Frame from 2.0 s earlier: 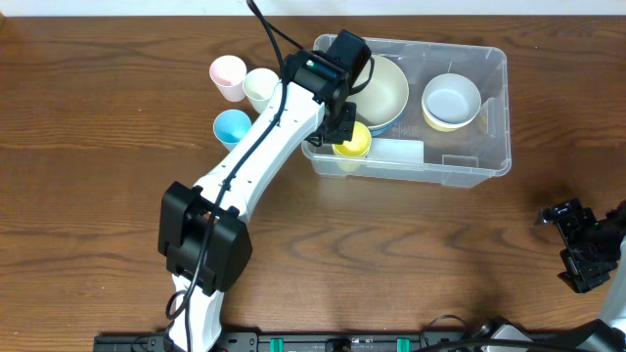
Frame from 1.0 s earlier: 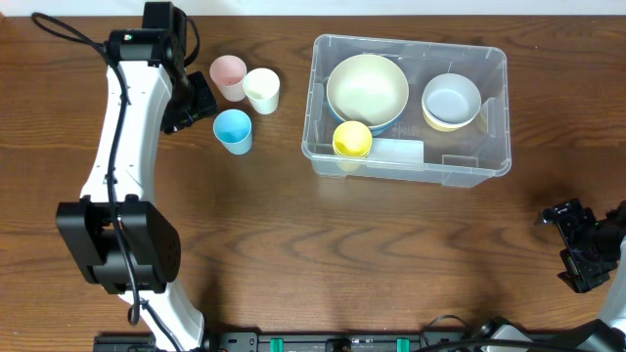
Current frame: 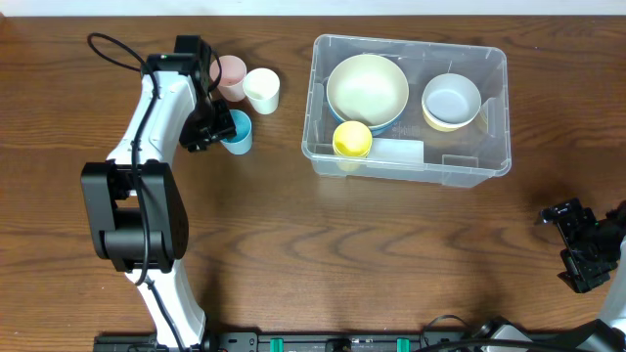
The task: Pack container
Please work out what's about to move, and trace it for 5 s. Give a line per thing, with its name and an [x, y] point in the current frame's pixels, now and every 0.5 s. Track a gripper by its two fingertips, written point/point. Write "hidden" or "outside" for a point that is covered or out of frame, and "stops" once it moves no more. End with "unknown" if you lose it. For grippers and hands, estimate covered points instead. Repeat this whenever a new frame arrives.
blue cup: [235, 131] [231, 110] [228, 90] [343, 111] [354, 130] [341, 128] [347, 135] [354, 137] stops
robot's left gripper: [209, 144]/[229, 137] [222, 149]/[223, 148] [213, 97]/[214, 97] [337, 116]/[338, 116] [335, 123]/[337, 123] [323, 122]/[324, 122] [323, 130]/[324, 130] [313, 127]/[334, 131] [205, 73]/[241, 60] [222, 93]/[254, 80] [234, 104]/[265, 92]

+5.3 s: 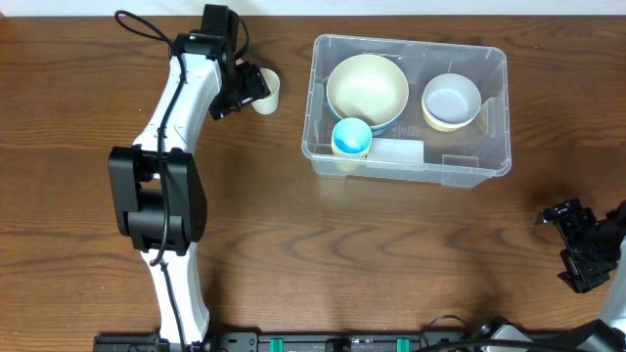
white cup: [261, 91] [264, 100] [267, 110] [270, 121] [300, 85] [384, 113] [404, 130] [398, 136] [396, 137] [394, 135] [392, 132]
robot's left gripper: [232, 106]/[262, 92] [234, 107]/[263, 92] [248, 109]/[254, 105] [257, 129]/[258, 128] [278, 84]/[279, 84] [386, 110]/[387, 110] [386, 127]/[387, 127] [382, 126]/[383, 127] [374, 127]/[375, 127] [364, 123]/[365, 123] [375, 119]/[377, 120]

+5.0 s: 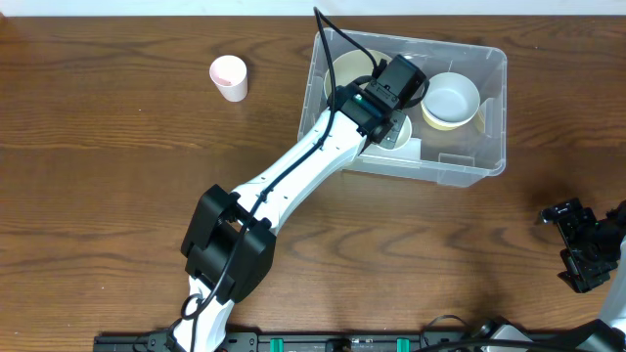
white cup: [392, 132] [396, 134] [403, 124] [407, 123] [408, 130] [404, 135] [397, 136] stops
robot's left gripper: [376, 119]/[377, 119] [379, 123]/[381, 123] [385, 113]/[386, 114] [391, 111]/[393, 111] [392, 119]/[393, 120] [391, 118]/[395, 120] [387, 117]/[398, 121] [299, 52]/[335, 53] [196, 69]/[226, 56] [205, 87]/[233, 73] [218, 97]/[230, 92]

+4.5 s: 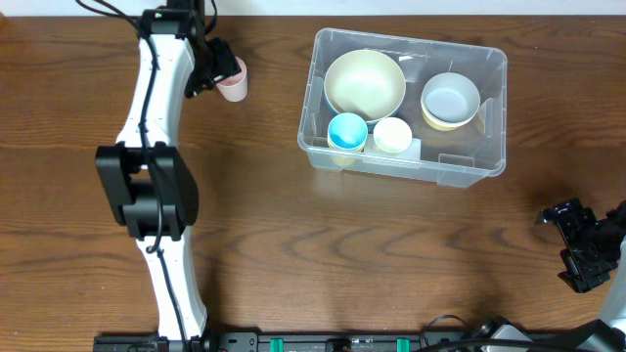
pink cup: [229, 78] [232, 83] [233, 72] [346, 62] [386, 91] [401, 128] [387, 122] [387, 122] [390, 128] [394, 131] [397, 132]
robot's left gripper: [205, 87]/[233, 73] [218, 97]/[230, 92] [222, 90]/[223, 90] [318, 46]/[320, 46] [387, 105]/[388, 105] [383, 119]/[384, 119] [369, 114]/[370, 114] [370, 115]/[371, 115] [371, 120]/[372, 121] [368, 121]/[372, 123] [354, 108]/[385, 119]

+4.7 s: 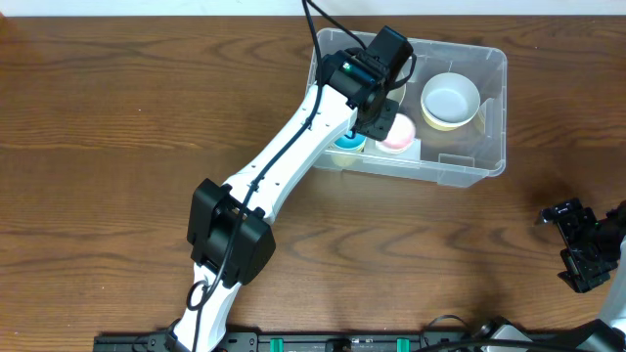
robot's left gripper: [362, 116]/[381, 125] [334, 79]/[372, 90] [179, 122]/[232, 128] [133, 226]/[185, 233] [155, 250]/[211, 247] [155, 255]/[211, 251] [166, 221]/[223, 221] [196, 200]/[247, 215] [191, 190]/[243, 205] [200, 192]/[249, 206] [201, 195]/[249, 208]

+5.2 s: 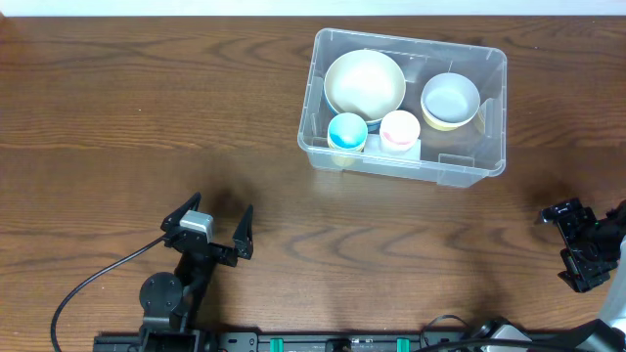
robot's right gripper: [535, 222]/[559, 271] [535, 222]/[559, 271] [535, 222]/[559, 271] [524, 207]/[556, 253] [510, 213]/[552, 248] [498, 195]/[564, 188] [460, 203]/[521, 180] [439, 202]/[492, 183] [456, 190]/[505, 190] [450, 196]/[503, 193] [449, 197]/[504, 192]

